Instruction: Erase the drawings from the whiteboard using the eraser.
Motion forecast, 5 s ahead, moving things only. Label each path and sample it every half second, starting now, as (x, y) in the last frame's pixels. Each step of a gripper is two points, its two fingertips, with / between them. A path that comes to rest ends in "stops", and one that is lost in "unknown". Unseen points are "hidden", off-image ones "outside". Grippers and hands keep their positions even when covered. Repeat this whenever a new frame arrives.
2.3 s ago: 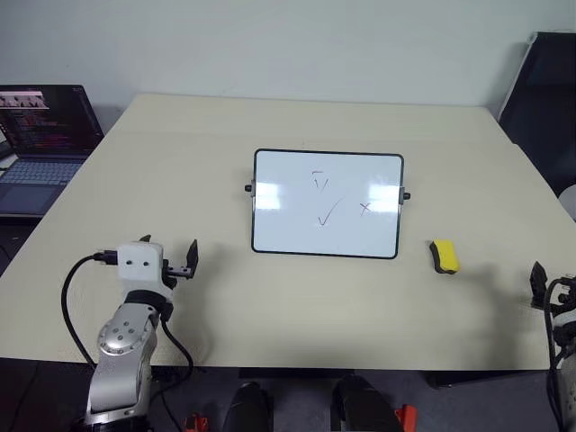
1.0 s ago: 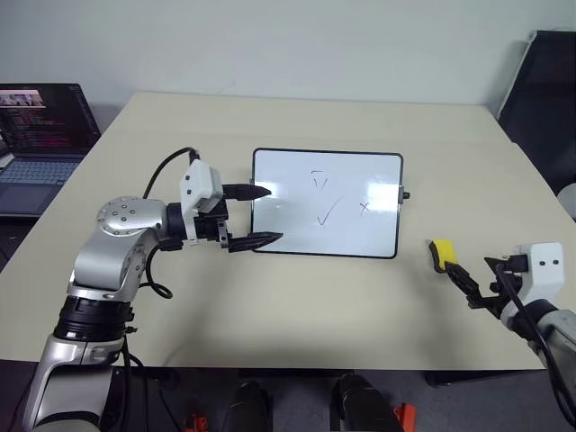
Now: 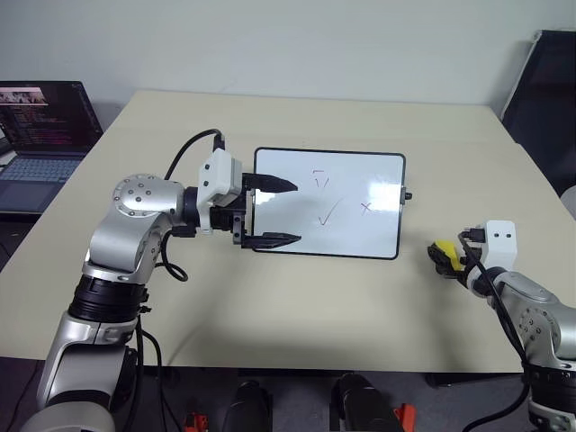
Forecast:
yellow and black eraser: (446, 257) (445, 255) (420, 251) (394, 221) (375, 210) (373, 208) (364, 222) (375, 228) (383, 238) (371, 228) (354, 207)
left gripper: (298, 188)/(301, 238) (296, 190)/(301, 238) (273, 212)/(289, 250) (270, 219)/(289, 256) (285, 213)/(301, 253) (287, 215)/(303, 254) (277, 222)/(294, 259) (256, 218)/(276, 251) (229, 212)/(257, 238) (239, 199)/(267, 225) (232, 221)/(257, 251)
right gripper: (428, 247)/(460, 240) (431, 244)/(454, 242) (404, 241)/(427, 240) (378, 214)/(401, 212) (361, 207)/(382, 201) (360, 205)/(379, 199) (353, 222)/(371, 213) (362, 225)/(383, 219) (364, 231)/(387, 228) (349, 224)/(373, 217) (342, 208)/(361, 197)

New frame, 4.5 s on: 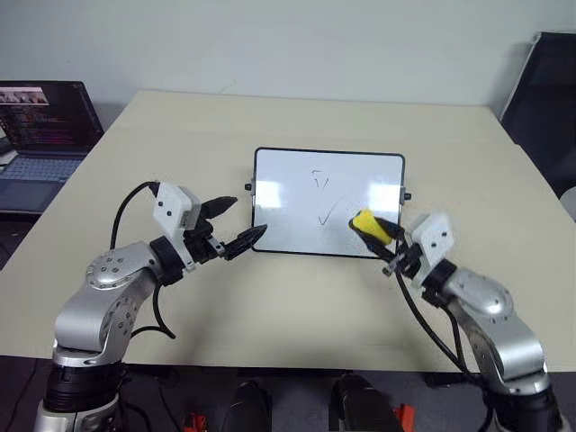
yellow and black eraser: (371, 228) (354, 207) (351, 203) (343, 211) (330, 222) (331, 226) (342, 224) (356, 221) (363, 222) (351, 199) (338, 177)
left gripper: (239, 199)/(267, 225) (232, 221)/(257, 251) (229, 229)/(252, 260) (228, 232)/(250, 263) (230, 232)/(252, 263) (233, 232)/(255, 263) (235, 231)/(256, 261) (234, 229)/(256, 258) (232, 214)/(257, 242) (234, 205)/(260, 233) (236, 196)/(263, 223)
right gripper: (349, 224)/(373, 217) (342, 208)/(361, 197) (341, 206)/(358, 193) (334, 215)/(349, 201) (322, 228)/(335, 212) (323, 231)/(336, 215) (333, 229)/(347, 213) (345, 224)/(362, 211) (347, 221)/(367, 211) (336, 199)/(356, 189) (325, 177)/(345, 167)

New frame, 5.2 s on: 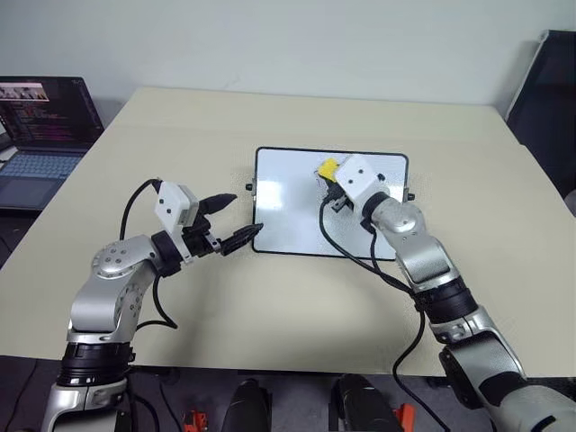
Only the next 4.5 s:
yellow and black eraser: (331, 173) (324, 169) (323, 185) (325, 196) (342, 169) (347, 203) (434, 209) (450, 245) (457, 250) (460, 257)
left gripper: (238, 196)/(264, 224) (239, 199)/(264, 226) (239, 202)/(265, 229) (240, 206)/(265, 233) (240, 206)/(265, 234) (244, 202)/(268, 231) (270, 193)/(288, 229) (339, 210)/(340, 257) (351, 207)/(354, 253) (324, 190)/(340, 229)
right gripper: (320, 175)/(339, 164) (316, 175)/(330, 159) (315, 190)/(328, 175) (317, 202)/(330, 186) (334, 175)/(347, 159) (337, 207)/(352, 193) (418, 203)/(443, 200) (436, 234)/(462, 231) (439, 235)/(472, 230) (434, 238)/(476, 232)

